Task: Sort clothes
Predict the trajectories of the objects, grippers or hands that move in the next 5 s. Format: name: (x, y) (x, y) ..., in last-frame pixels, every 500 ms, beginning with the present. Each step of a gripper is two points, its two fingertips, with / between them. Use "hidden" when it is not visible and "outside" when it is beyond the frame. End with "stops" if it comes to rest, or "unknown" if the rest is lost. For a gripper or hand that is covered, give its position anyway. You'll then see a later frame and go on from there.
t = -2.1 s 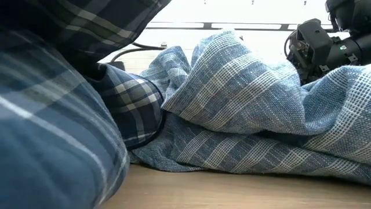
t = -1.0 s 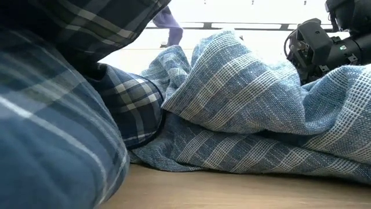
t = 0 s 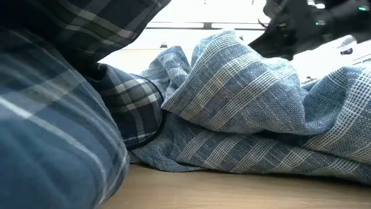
robot's left gripper: outside (115, 32)/(115, 26) (110, 29)/(109, 22) (110, 28)/(109, 22) (110, 28)/(108, 22) (111, 39)/(110, 33) (117, 57)/(116, 53) (162, 81)/(164, 79) (189, 135)/(192, 137) (185, 74)/(185, 74) outside
robot's right gripper: (230, 58)/(229, 63) (196, 128)/(198, 126) (191, 72)/(191, 72) (189, 8)/(189, 9) (190, 11)/(190, 11) (195, 35)/(196, 35) (210, 51)/(217, 55) outside/(233, 1) outside (282, 29)/(279, 35) (220, 91)/(223, 90)

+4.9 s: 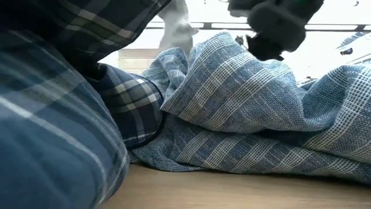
light blue striped cloth: (257, 114) (257, 114) (259, 115) (258, 115) (258, 114) (251, 116) (238, 113) (212, 80) (184, 39) (198, 30) hidden
dark blue plaid garment: (68, 100) (68, 100) (68, 100) (68, 100) (68, 100) (67, 100) (60, 99) stops
gray sock: (176, 30) (155, 24) (151, 21) hidden hidden hidden hidden hidden hidden hidden hidden
robot's left gripper: outside outside outside (144, 0)/outside outside outside outside (103, 38)/(103, 32) (100, 63)/(99, 57) (99, 68)/(98, 63) (99, 67)/(98, 62)
robot's right gripper: (233, 86)/(236, 84) (197, 106)/(203, 105) (214, 128)/(219, 127) (223, 83)/(226, 87) (325, 39)/(314, 51) (312, 130)/(302, 128) (227, 116)/(227, 116) outside outside outside (165, 68)/(165, 68)

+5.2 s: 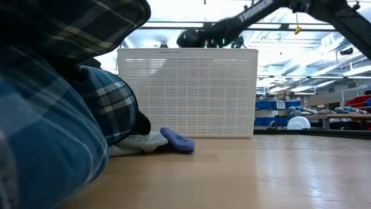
gray sock: (134, 143) (134, 143) (134, 143) (134, 143) (134, 143) (134, 143) (134, 143) (138, 143) (139, 143) (152, 116) (164, 88)
purple sock: (175, 142) (175, 142) (175, 142) (175, 142) (175, 142) (175, 142) (175, 142) (180, 142) (181, 142) (184, 118) (186, 94)
black sock: (134, 124) (134, 124) (134, 124) (134, 124) (134, 124) (134, 124) (134, 124) (138, 124) (138, 124) (139, 130) (140, 136)
robot's left gripper: (99, 68)/(98, 63) (99, 68)/(98, 63) (99, 68)/(98, 62) (98, 65)/(97, 60) (98, 66)/(97, 60) (114, 57)/(111, 55) (135, 110)/(134, 109) (149, 138)/(149, 139) (153, 133)/(153, 133) (161, 100)/(161, 100) (164, 48)/(164, 48)
robot's right gripper: (167, 97)/(167, 97) (169, 86)/(174, 89) (204, 13)/(207, 20) outside/(245, 5) (260, 75)/(260, 82) (266, 115)/(266, 119) (267, 102)/(265, 106) (265, 98)/(264, 103) (264, 96)/(262, 101) stops

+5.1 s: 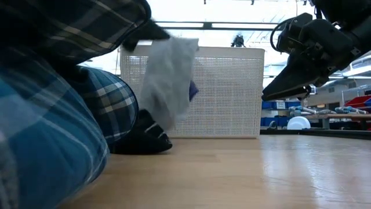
gray sock: (167, 82) (182, 61) (176, 69) (174, 70) (174, 95) (174, 120) (174, 130) (174, 131) (174, 131) (179, 120) (202, 77)
purple sock: (187, 89) (200, 44) (198, 55) (197, 56) (200, 89) (202, 122) (203, 136) (203, 136) (204, 137) (205, 136) (213, 135)
robot's left gripper: (169, 36)/(169, 36) outside outside outside outside (177, 6)/(177, 2) (192, 79)/(193, 78) (200, 119)/(202, 119) (201, 141)/(202, 142) (208, 98)/(208, 98) (219, 13)/(219, 13)
robot's right gripper: (262, 93)/(261, 98) (261, 91)/(260, 97) (261, 91)/(260, 97) (261, 91)/(260, 97) (261, 91)/(260, 97) (261, 91)/(260, 97) (261, 90)/(259, 96) (261, 90)/(259, 96) (259, 88)/(258, 94) (258, 85)/(257, 92) (258, 84)/(257, 91)

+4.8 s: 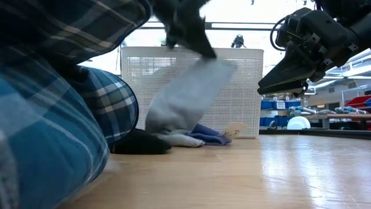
gray sock: (184, 103) (227, 38) (193, 28) hidden hidden hidden hidden hidden hidden hidden hidden
purple sock: (206, 135) (223, 134) (223, 134) (223, 134) (223, 134) (222, 134) (215, 136) (201, 115) (173, 30) (209, 41) hidden
robot's left gripper: (214, 58)/(214, 58) outside outside (185, 17)/(187, 16) (181, 5)/(182, 2) (145, 3)/outside (116, 28)/(113, 20) (112, 37)/(110, 30) (111, 45)/(109, 39) (112, 50)/(110, 44) (125, 103)/(125, 101)
robot's right gripper: (258, 85)/(257, 91) (258, 84)/(257, 91) (258, 84)/(257, 91) (258, 84)/(257, 91) (256, 84)/(255, 91) (252, 77)/(251, 84) (239, 106)/(239, 106) (192, 139)/(193, 139) outside (205, 34)/(208, 34) (210, 1)/(218, 5)

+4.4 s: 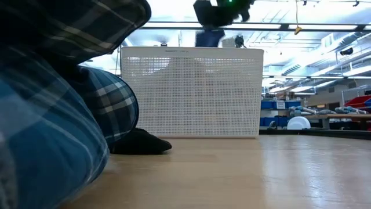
dark blue plaid garment: (60, 99) (60, 100) (61, 101) (60, 100) (60, 100) (60, 100) (60, 100) (60, 100) (55, 109) (80, 87) (103, 73)
black sock: (138, 143) (140, 144) (143, 145) (178, 45) (186, 19) hidden hidden hidden hidden hidden hidden
robot's left gripper: (112, 48)/(110, 42) (123, 89)/(123, 87) (133, 144)/(133, 144) (162, 18)/(162, 18) outside (165, 6)/(166, 2) outside outside outside outside outside
robot's right gripper: (204, 26)/(206, 26) (208, 12)/(216, 14) outside (245, 51)/(249, 57) (228, 87)/(233, 94) (226, 83)/(228, 91) (210, 33)/(209, 49) outside outside outside outside

